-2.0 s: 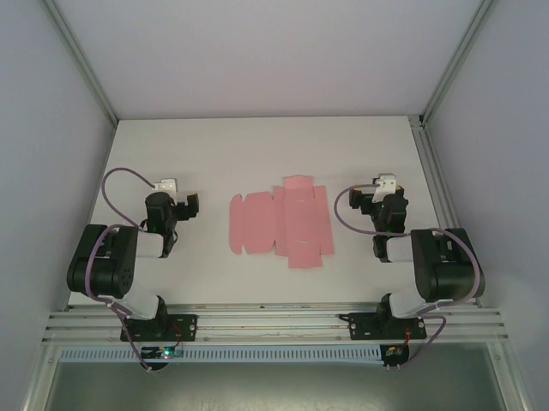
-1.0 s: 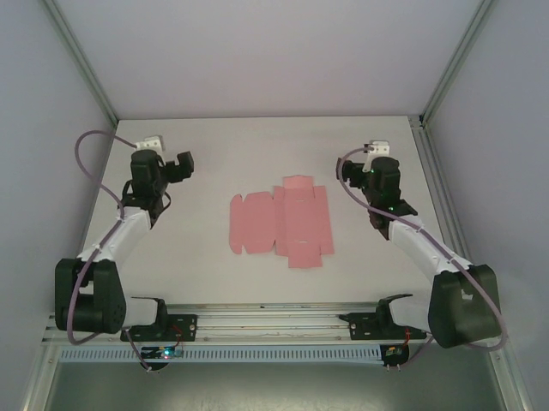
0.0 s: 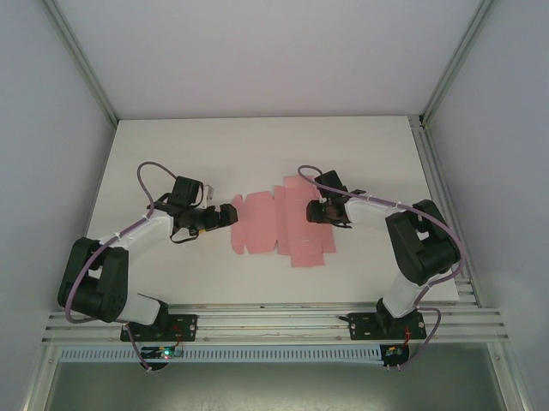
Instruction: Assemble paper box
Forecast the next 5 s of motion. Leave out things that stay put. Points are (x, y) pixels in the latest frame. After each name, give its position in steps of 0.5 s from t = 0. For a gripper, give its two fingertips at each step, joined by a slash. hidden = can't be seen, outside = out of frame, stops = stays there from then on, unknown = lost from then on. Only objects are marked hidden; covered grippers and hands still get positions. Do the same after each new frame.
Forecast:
pink paper box: (285, 221) (285, 218) (286, 215) (287, 212) (291, 202) (296, 192) (300, 182) (305, 181) (292, 182) (285, 208) (283, 232)
robot's left gripper: (212, 225)/(236, 217) (229, 230)/(247, 222) (241, 224)/(254, 217) (248, 209)/(256, 205) (254, 206)/(254, 206) (254, 191)/(255, 191) (252, 198)/(252, 199) (248, 195)/(248, 196) (239, 195)/(240, 195) (183, 193)/(214, 190) (193, 194)/(221, 187)
robot's right gripper: (312, 211)/(324, 212) (313, 208)/(325, 209) (313, 207)/(324, 209) (313, 208)/(323, 210) (312, 213)/(327, 215) (333, 203)/(355, 202) (331, 204)/(343, 198) (331, 203)/(335, 197) (331, 195)/(331, 195) (305, 200)/(305, 200) (297, 203)/(298, 202)

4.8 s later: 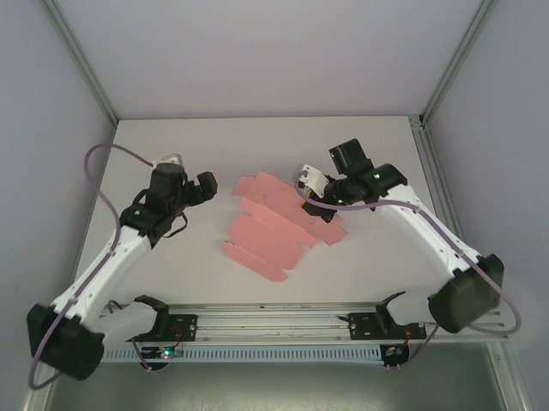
pink paper box: (280, 224) (284, 240) stops
robot's left gripper: (180, 188)/(210, 178) (205, 188)/(231, 188) (244, 187)/(250, 192) (254, 196)/(256, 198) (255, 197)/(255, 197) (255, 200)/(255, 200) (254, 200)/(255, 200) (231, 193)/(254, 206) (215, 199)/(243, 204) (234, 201)/(259, 208) (225, 195)/(254, 199)
robot's right gripper: (301, 203)/(301, 203) (292, 212)/(292, 212) (290, 209)/(291, 208) (290, 207)/(290, 207) (292, 208)/(294, 198) (292, 203)/(294, 195) (293, 203)/(293, 203) (294, 206)/(294, 206) stops

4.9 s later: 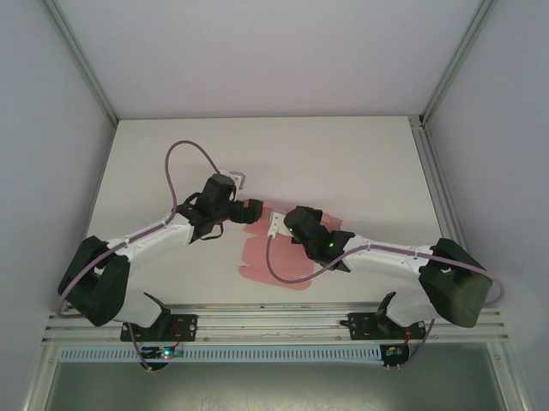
pink paper box: (284, 242) (274, 225) (271, 226) (268, 226) (274, 227) (282, 228) (286, 228) stops
robot's left gripper: (232, 199)/(259, 204) (184, 204)/(213, 200) (208, 210)/(231, 205) (227, 210)/(248, 209) (227, 209)/(249, 206) (199, 206)/(226, 201) (186, 204)/(212, 193) (226, 191)/(240, 187) (251, 201)/(261, 202) (256, 209)/(265, 212) (257, 213)/(265, 218)
robot's right gripper: (297, 208)/(297, 208) (302, 197)/(302, 197) (301, 197)/(301, 197) (299, 199)/(299, 199) (296, 203)/(297, 203) (298, 195)/(298, 194) (294, 189)/(294, 189) (294, 190)/(294, 189) (296, 191)/(296, 191) (295, 193)/(296, 193) (293, 201)/(293, 201)

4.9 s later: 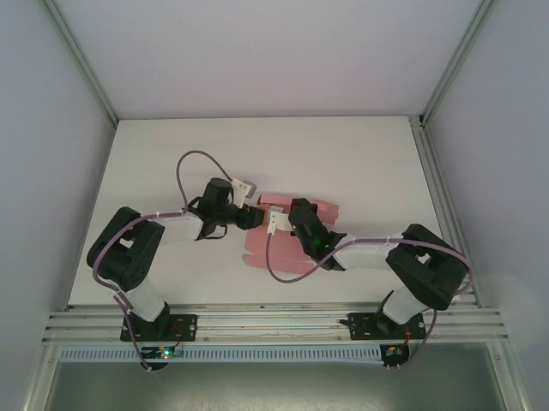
pink paper box: (289, 230) (285, 234) (280, 232) (282, 230) (282, 227) (278, 220) (274, 217) (271, 226) (270, 228) (275, 221) (271, 202)
robot's left gripper: (256, 209)/(266, 214) (254, 214)/(263, 218) (252, 208)/(258, 210) (255, 204)/(259, 205) (256, 202)/(258, 203) (249, 199)/(250, 199) (244, 192)/(245, 192) (248, 199)/(248, 199) (248, 199)/(249, 199) (253, 195)/(254, 195) (237, 183)/(238, 183)
robot's right gripper: (295, 199)/(295, 199) (291, 206)/(291, 206) (289, 206)/(289, 206) (288, 207)/(288, 206) (289, 205)/(289, 204) (289, 219)/(299, 193) (294, 214)/(319, 182) (292, 203)/(320, 176) (289, 209)/(315, 183) (288, 204)/(316, 179) (333, 194)/(366, 185)

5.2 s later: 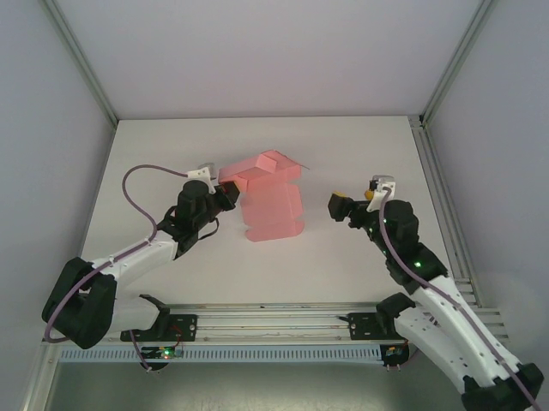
pink paper box: (268, 193) (271, 197) (274, 201) (274, 203) (274, 204) (274, 209) (273, 214) (269, 215) (267, 213) (269, 208) (273, 202)
robot's left gripper: (237, 184)/(237, 183) (240, 184)/(240, 184) (247, 189)/(248, 189) (249, 191)/(250, 190) (247, 191)/(248, 191) (248, 192)/(249, 192) (248, 193)/(249, 193) (247, 194)/(247, 194) (247, 192)/(248, 192) (243, 191)/(244, 191) (245, 189)/(246, 188)
robot's right gripper: (335, 191)/(364, 190) (312, 181)/(334, 179) (295, 179)/(318, 172) (281, 186)/(310, 174) (299, 184)/(331, 170) (339, 185)/(372, 174) (307, 193)/(321, 181) (283, 204)/(292, 193) (277, 203)/(288, 190) (289, 199)/(315, 183) (297, 209)/(314, 203)

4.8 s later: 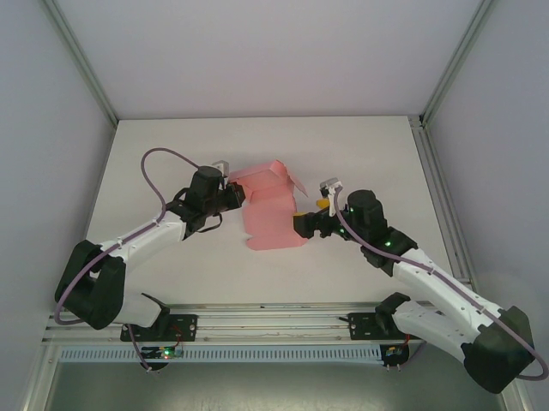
pink paper box: (270, 204) (277, 198) (278, 197) (277, 202) (275, 208) (275, 212) (281, 207) (286, 202) (291, 197) stops
robot's left gripper: (243, 191)/(244, 190) (246, 185)/(247, 185) (247, 184)/(248, 184) (248, 182)/(249, 182) (249, 189)/(249, 189) (249, 189)/(250, 189) (249, 190)/(250, 190) (250, 191)/(251, 191) (260, 191)/(261, 191) stops
robot's right gripper: (293, 213)/(315, 200) (304, 206)/(309, 204) (306, 205)/(306, 205) (311, 206)/(326, 196) (317, 188)/(331, 178) (288, 200)/(296, 190) (285, 197)/(298, 185) (289, 183)/(295, 179) (312, 166)/(312, 166) (314, 169)/(314, 169) (313, 170)/(315, 170)

